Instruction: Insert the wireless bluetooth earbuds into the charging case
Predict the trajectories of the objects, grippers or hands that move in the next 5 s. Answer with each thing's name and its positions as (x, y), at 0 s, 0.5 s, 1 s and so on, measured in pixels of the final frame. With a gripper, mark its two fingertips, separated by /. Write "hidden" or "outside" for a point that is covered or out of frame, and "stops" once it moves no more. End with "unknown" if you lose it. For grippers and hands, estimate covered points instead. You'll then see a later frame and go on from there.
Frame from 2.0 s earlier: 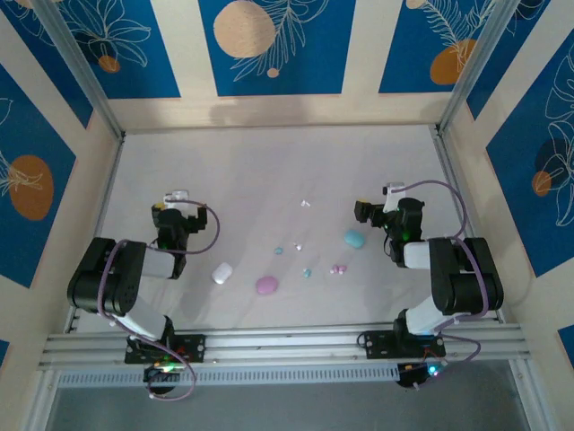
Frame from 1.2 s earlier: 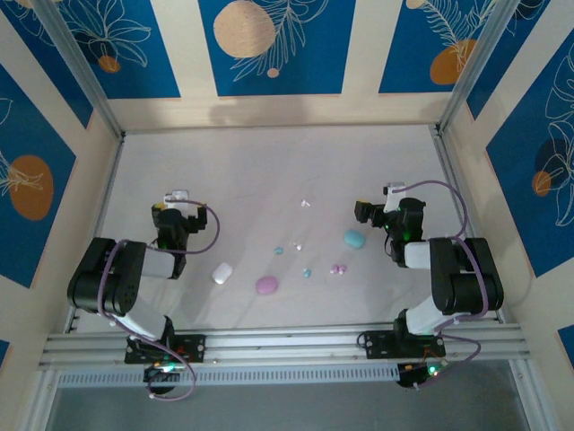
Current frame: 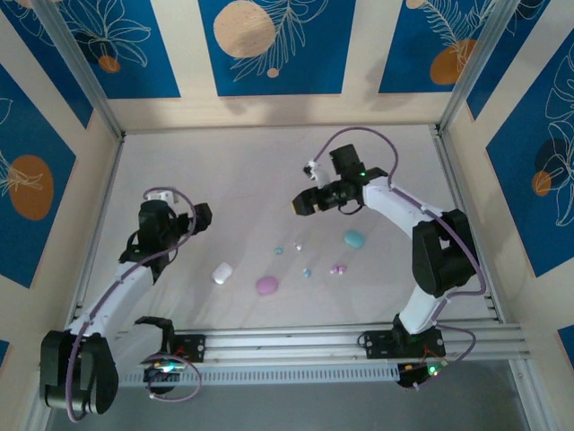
white charging case: (222, 273) (222, 273) (222, 273) (222, 273) (222, 273) (225, 266) (230, 254) (243, 234) (279, 197) (294, 187) (296, 187)
robot's left gripper: (175, 215)/(204, 207) (187, 246)/(207, 233) (184, 267)/(200, 252) (164, 273)/(184, 252) (159, 272)/(180, 251) (158, 272)/(180, 251) (160, 269)/(181, 249) (195, 236)/(210, 223) (252, 190)/(268, 187) (271, 164)/(287, 168) (290, 182)/(300, 185)
robot's right gripper: (294, 208)/(307, 203) (265, 242)/(276, 232) (244, 274)/(242, 255) (228, 270)/(219, 249) (227, 277)/(217, 259) (227, 280)/(219, 265) (227, 277)/(222, 265) (246, 235)/(246, 221) (283, 206)/(288, 191) (297, 193)/(304, 178) (296, 196)/(302, 181)

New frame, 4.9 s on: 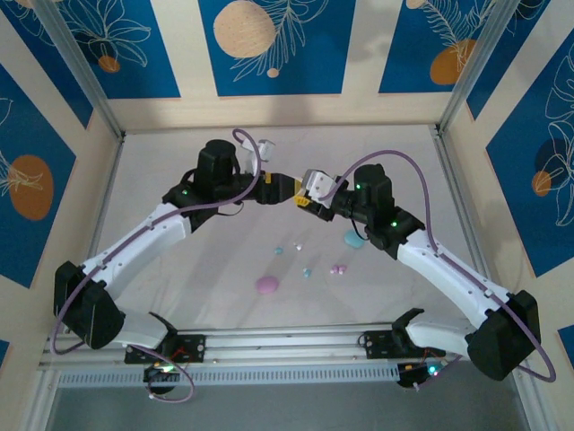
robot's left gripper: (288, 183)/(300, 185) (297, 185)/(302, 186) (299, 181)/(301, 182) (294, 177)/(296, 181) (294, 174)/(296, 178) (297, 177)/(298, 181) stops
robot's right gripper: (297, 195)/(303, 180) (295, 196)/(301, 181) (301, 200)/(309, 179) (317, 190)/(323, 174) (311, 183)/(311, 175) (305, 180)/(304, 174) (305, 185)/(304, 178) (306, 180)/(306, 177) stops

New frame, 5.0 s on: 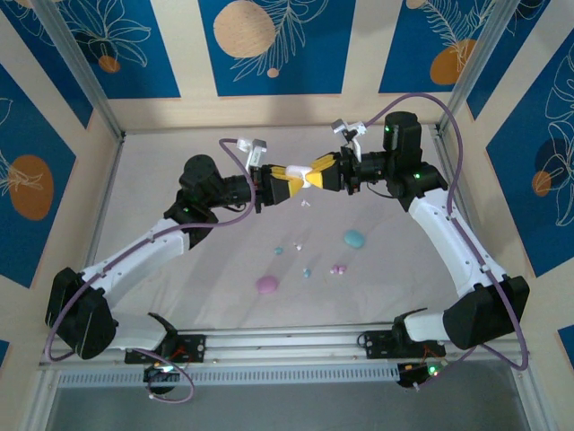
white charging case: (299, 177) (295, 180) (291, 183) (280, 187) (265, 191) (259, 192) (257, 193) (258, 193) (261, 191) stops
white earbud: (305, 204) (305, 204) (305, 204) (305, 204) (305, 204) hidden hidden hidden (322, 227) (325, 233) (326, 236)
robot's left gripper: (300, 178)/(301, 181) (300, 178)/(301, 181) (296, 184)/(297, 189) (281, 193)/(284, 198) (267, 194)/(270, 199) (258, 197)/(261, 202) (258, 197)/(261, 202) (259, 197)/(262, 202) (264, 195)/(267, 199) stops
robot's right gripper: (306, 177)/(306, 174) (306, 174)/(307, 167) (306, 167)/(310, 161) (338, 154)/(346, 155) (309, 196)/(320, 194) (297, 202)/(307, 195) (299, 207)/(307, 200) (301, 207)/(307, 203) (319, 229)/(327, 226) (322, 234)/(332, 232) (321, 236)/(332, 234)

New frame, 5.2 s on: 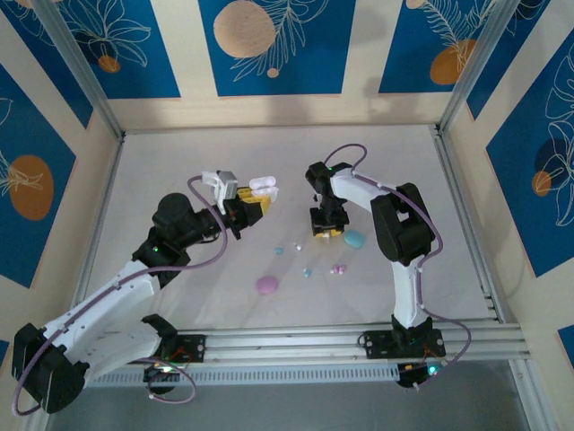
white charging case: (264, 189) (264, 190) (271, 190) (278, 190) (284, 190) (283, 185) stops
white earbud: (326, 236) (327, 236) hidden hidden (295, 196) hidden hidden hidden hidden hidden (289, 184)
robot's left gripper: (265, 194)/(268, 198) (265, 194)/(268, 198) (268, 195)/(271, 199) (279, 195)/(282, 199) (287, 195)/(290, 198) (286, 188)/(289, 191) stops
robot's right gripper: (321, 235)/(332, 234) (323, 235)/(331, 234) (323, 232)/(330, 231) (323, 180)/(331, 178) (291, 171)/(298, 166) (291, 174)/(299, 169) (288, 172)/(295, 167) (286, 178)/(294, 173) (284, 181)/(294, 175) (285, 184)/(299, 177) (294, 177)/(304, 173)

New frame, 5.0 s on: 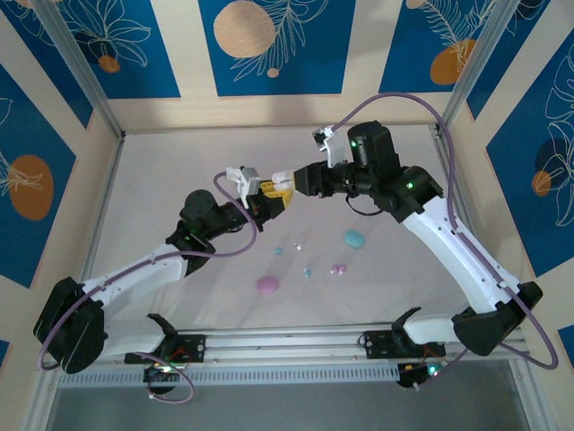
white charging case: (284, 183) (273, 179) (267, 180) (262, 181) stops
white earbud: (290, 184) (280, 180) (274, 181) (269, 181) stops
white earbud: (298, 246) (298, 246) hidden hidden (299, 246) (304, 244) (310, 241) (310, 242) stops
robot's left gripper: (288, 187)/(291, 192) (274, 184)/(278, 189) (266, 187)/(270, 191) stops
robot's right gripper: (293, 177)/(303, 174) (350, 169)/(361, 173) (307, 233)/(318, 236) (296, 249)/(308, 247) (295, 246)/(306, 242) (302, 239)/(310, 237) (315, 233)/(321, 234) (306, 230)/(315, 230) (303, 239)/(311, 238) (304, 246)/(308, 245) (320, 236)/(325, 235)

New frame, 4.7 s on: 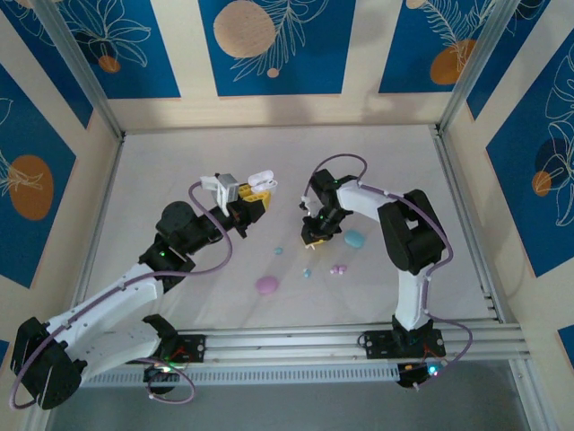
white earbud: (310, 246) (315, 244) (320, 242) (322, 242) (322, 242) (322, 242) (321, 243) (323, 244) (323, 243) hidden hidden
robot's right gripper: (307, 244)/(312, 243) (326, 231)/(331, 230) (316, 239)/(324, 235) (311, 235)/(323, 231) (306, 234)/(319, 233) (315, 237)/(327, 236) (316, 243)/(328, 242) (316, 237)/(330, 235) (314, 240)/(327, 239) (312, 250)/(324, 248) (314, 242)/(328, 241)

